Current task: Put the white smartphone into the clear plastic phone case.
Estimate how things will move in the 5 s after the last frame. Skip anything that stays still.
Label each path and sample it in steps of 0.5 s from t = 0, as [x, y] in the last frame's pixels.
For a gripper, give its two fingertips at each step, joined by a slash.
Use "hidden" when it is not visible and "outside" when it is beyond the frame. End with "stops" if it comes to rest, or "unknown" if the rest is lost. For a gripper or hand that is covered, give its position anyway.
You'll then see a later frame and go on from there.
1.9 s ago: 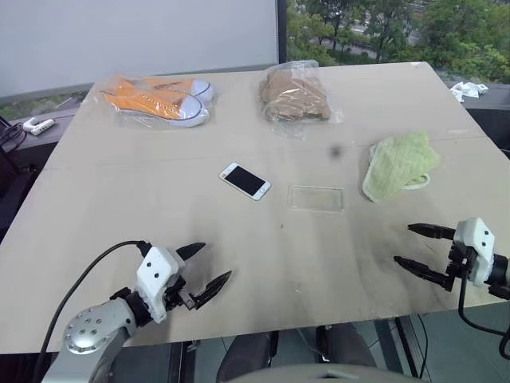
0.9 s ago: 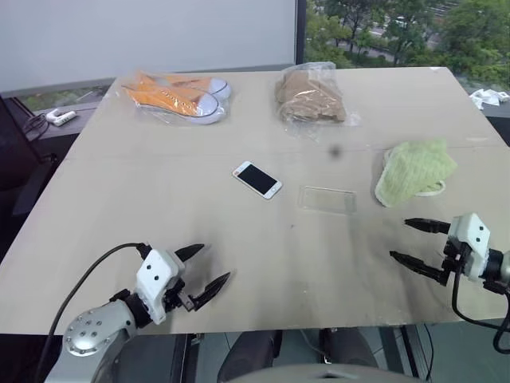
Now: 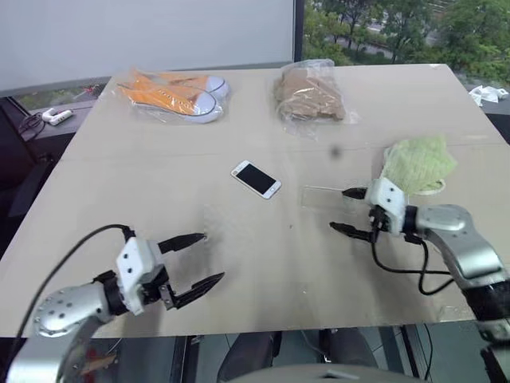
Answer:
white smartphone: [256, 180] [256, 180] [255, 180] [254, 180] [254, 180] [250, 180] [244, 181] [240, 182] [243, 179] [260, 178] [302, 220]
clear plastic phone case: [329, 199] [331, 199] [324, 208] [307, 232] [306, 237] [302, 238] stops
left gripper: [206, 235]/[225, 273] [202, 236]/[222, 275] [206, 227]/[225, 266] [208, 225]/[226, 265] [209, 224]/[227, 264] [187, 216]/[210, 252] [174, 217]/[200, 250] [171, 216]/[198, 247] [154, 212]/[185, 237] [159, 212]/[188, 236] [210, 213]/[226, 247]
right gripper: [342, 192]/[329, 223] [328, 206]/[325, 214] [322, 219]/[321, 222] [308, 240]/[308, 246] [303, 221]/[300, 251] [279, 180]/[262, 209] [262, 174]/[244, 199] [257, 177]/[242, 198] [260, 175]/[246, 195] [281, 173]/[269, 196] [318, 206]/[318, 237]

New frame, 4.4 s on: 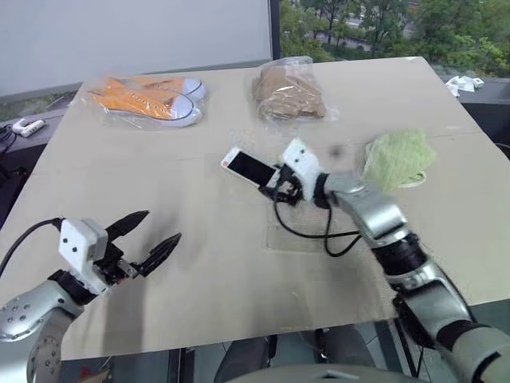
white smartphone: [252, 169] [293, 212] [314, 229] [315, 234] [313, 237] [314, 241] stops
left gripper: [149, 211]/[181, 234] [200, 213]/[218, 245] [246, 218]/[252, 234] [277, 222]/[276, 226] [290, 232]/[289, 235] [297, 233]/[297, 236] [302, 234]/[301, 237] [302, 235]/[302, 238] [301, 226]/[300, 229] [283, 213]/[282, 215] [282, 222]/[281, 224]
right gripper: [274, 166]/[259, 188] [311, 199]/[308, 229] [329, 213]/[331, 245] [331, 218]/[332, 250] [329, 222]/[330, 253] [331, 226]/[331, 257] [330, 228]/[329, 262] [350, 232]/[349, 255] [359, 238]/[358, 248] [353, 243]/[353, 246] [353, 244]/[353, 247]

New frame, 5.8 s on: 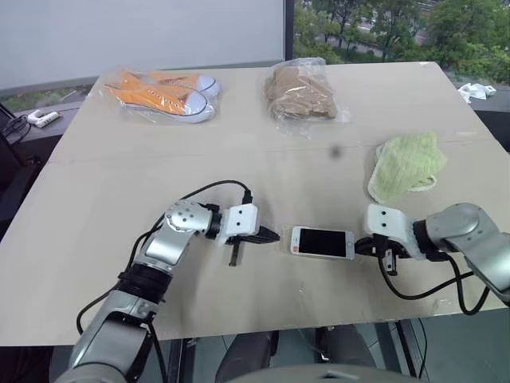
white smartphone: [323, 243] [308, 240] [291, 237] [291, 237] [290, 237] [289, 237] [287, 237] [286, 238] [285, 240] [286, 240] [290, 242]
clear plastic phone case: [312, 243] [302, 240] [288, 237] [288, 237] [288, 237] [288, 237] [286, 237] [285, 239] [284, 240] [285, 241] [289, 243]
left gripper: [280, 236]/[279, 239] [290, 238]/[289, 240] [299, 239]/[298, 242] [296, 238]/[296, 241] [296, 238]/[295, 241] [295, 237]/[294, 241] [293, 237]/[292, 241] [292, 238]/[291, 241] [292, 238]/[291, 241] [292, 236]/[291, 240] [293, 216]/[295, 223]
right gripper: [354, 246]/[354, 249] [338, 247]/[338, 250] [320, 249]/[320, 252] [327, 245]/[326, 248] [320, 223]/[316, 247] [312, 236]/[312, 240] [314, 242]/[314, 245] [309, 243]/[309, 246] [306, 246]/[306, 249] [309, 246]/[309, 250] [320, 225]/[318, 235]

